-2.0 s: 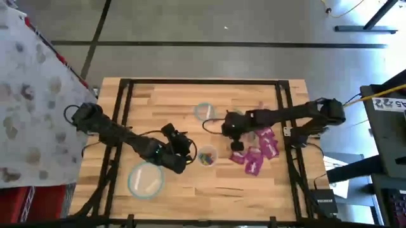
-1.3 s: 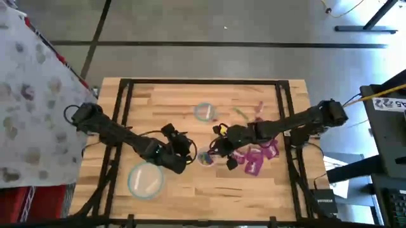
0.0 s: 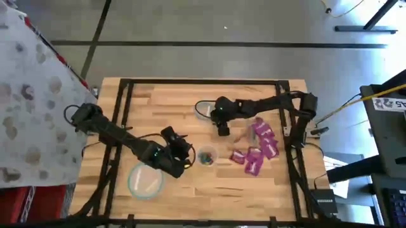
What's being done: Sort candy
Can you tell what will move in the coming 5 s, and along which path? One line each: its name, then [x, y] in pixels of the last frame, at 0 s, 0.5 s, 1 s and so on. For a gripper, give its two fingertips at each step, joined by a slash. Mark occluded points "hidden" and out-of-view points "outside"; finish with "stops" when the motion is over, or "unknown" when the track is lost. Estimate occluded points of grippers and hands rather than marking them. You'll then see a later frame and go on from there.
robot's left gripper: [188, 135]/[192, 143] [188, 135]/[192, 143] [188, 135]/[192, 143] [188, 135]/[192, 142] [188, 135]/[192, 142] [188, 134]/[192, 142] [188, 134]/[192, 142] [186, 133]/[190, 140] [185, 112]/[187, 119] [187, 121]/[190, 128] [188, 128]/[191, 135]
robot's right gripper: [213, 125]/[212, 119] [212, 127]/[211, 122] [215, 127]/[214, 122] [216, 127]/[216, 126] [211, 133]/[211, 132] [205, 156]/[204, 153] [210, 150]/[209, 145] [229, 144]/[229, 139] [235, 135]/[236, 131] [260, 131]/[263, 129] [243, 131]/[246, 130]

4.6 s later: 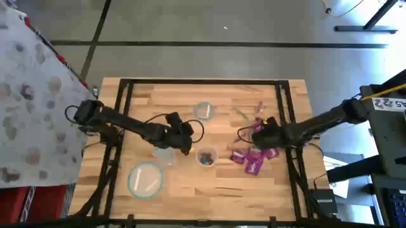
purple candy packet: [259, 126] [252, 125] [245, 124] [240, 124] stops
purple candy packet: [254, 155] hidden hidden hidden [266, 148] stops
reddish-brown candy stick: [240, 137] [235, 139] [229, 142] [225, 143] stops
grey-green wrapped candy: [251, 134] [243, 133] [236, 132] [230, 130] stops
robot's left gripper: [187, 124]/[191, 131] [187, 128]/[190, 135] [187, 128]/[191, 135] [187, 128]/[190, 135] [187, 129]/[191, 136] [188, 128]/[192, 135] [187, 129]/[191, 136] [185, 132]/[189, 139] [185, 135]/[189, 142] stops
robot's right gripper: [262, 130]/[265, 129] [239, 130]/[242, 128] [242, 149]/[243, 145] [254, 156]/[256, 153] [250, 135]/[253, 132] [229, 119]/[230, 115] [212, 120]/[212, 113] [207, 122]/[205, 115] [202, 123]/[201, 116] [201, 120]/[201, 120] [208, 116]/[208, 116]

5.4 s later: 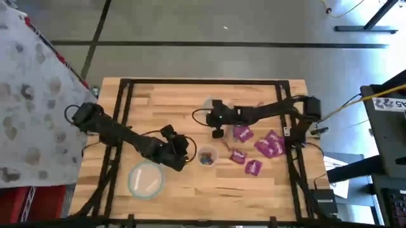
small teal-rimmed lid: [213, 107] [212, 107] [210, 105] [210, 103] [210, 113] [211, 138] [207, 153] [207, 155] [207, 152] [207, 152] hidden
robot's left gripper: [185, 136]/[189, 143] [185, 135]/[189, 143] [186, 135]/[190, 142] [186, 135]/[190, 142] [185, 135]/[189, 143] [189, 142]/[194, 150] [196, 146]/[200, 155] [201, 142]/[204, 151] [202, 144]/[206, 152] [205, 144]/[208, 152] [212, 145]/[214, 153]
robot's right gripper: [206, 120]/[206, 117] [204, 115]/[206, 107] [206, 112]/[206, 109] [207, 111]/[207, 110] [209, 119]/[209, 118] [213, 150]/[213, 150] [208, 165]/[208, 165] [209, 167]/[209, 167] [209, 161]/[209, 161] [208, 165]/[208, 165] [209, 168]/[209, 166]

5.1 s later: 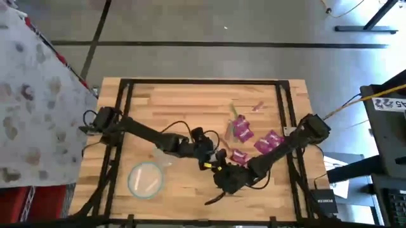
robot's left gripper: [212, 145]/[213, 153] [210, 142]/[212, 150] [201, 150]/[202, 158] [201, 147]/[202, 155] [199, 148]/[200, 155] [200, 149]/[201, 154] [204, 146]/[205, 151] stops
robot's right gripper: [210, 169]/[209, 164] [217, 177]/[215, 169] [215, 159]/[215, 153] [215, 159]/[215, 156] [208, 159]/[208, 159] [210, 141]/[210, 141] [205, 159]/[205, 159] [208, 161]/[208, 161] [215, 139]/[215, 139] [211, 159]/[211, 159] [206, 153]/[206, 153]

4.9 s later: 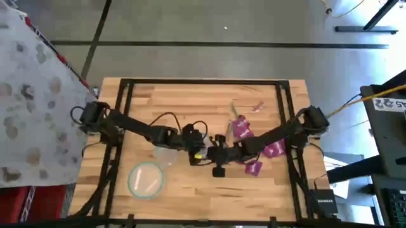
small teal-rimmed lid: [204, 148] [209, 159] [214, 169] [218, 177] [219, 180] [218, 181] [213, 179] [210, 173] stops
small clear candy container: [204, 150] [210, 158] [217, 167] [223, 173] [226, 175] [223, 178] [214, 177] [211, 174] stops
robot's left gripper: [203, 149]/[203, 151] [203, 151]/[203, 151] [200, 152]/[200, 152] [203, 153]/[203, 153] [205, 176]/[205, 176] [211, 178]/[211, 178] [215, 171]/[215, 171] [213, 168]/[213, 168] [212, 169]/[212, 169] [212, 174]/[212, 174] [209, 176]/[209, 176]
robot's right gripper: [206, 154]/[206, 154] [207, 146]/[207, 146] [214, 136]/[214, 136] [221, 156]/[221, 155] [247, 173]/[242, 160] [235, 180]/[227, 167] [224, 178]/[220, 167] [224, 168]/[223, 156] [227, 184]/[226, 180] [220, 186]/[220, 186] [215, 179]/[215, 179]

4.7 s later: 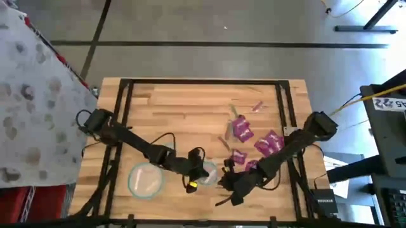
small teal-rimmed lid: [207, 174] [210, 171] [211, 170] [211, 173] [210, 175] [211, 166] [208, 137] [188, 116] [171, 99] stops
small clear candy container: [207, 174] [210, 172] [211, 171] [211, 174] [210, 176] [211, 167] [208, 139] [188, 118] [171, 101] stops
robot's left gripper: [208, 175]/[208, 176] [209, 176]/[209, 176] [209, 176]/[209, 176] [208, 174]/[208, 175] [210, 175]/[210, 175] [212, 166]/[212, 166] [207, 130]/[207, 130] [179, 96]/[179, 96] [178, 112]/[178, 112] [164, 148]/[165, 153] [139, 172]/[142, 179]
robot's right gripper: [217, 183]/[217, 183] [215, 180]/[215, 180] [215, 161]/[215, 161] [215, 165]/[215, 165] [214, 169]/[214, 169] [221, 160]/[221, 160] [224, 163]/[224, 163] [225, 165]/[225, 165] [225, 165]/[225, 165] [222, 166]/[222, 166] [220, 167]/[220, 167]

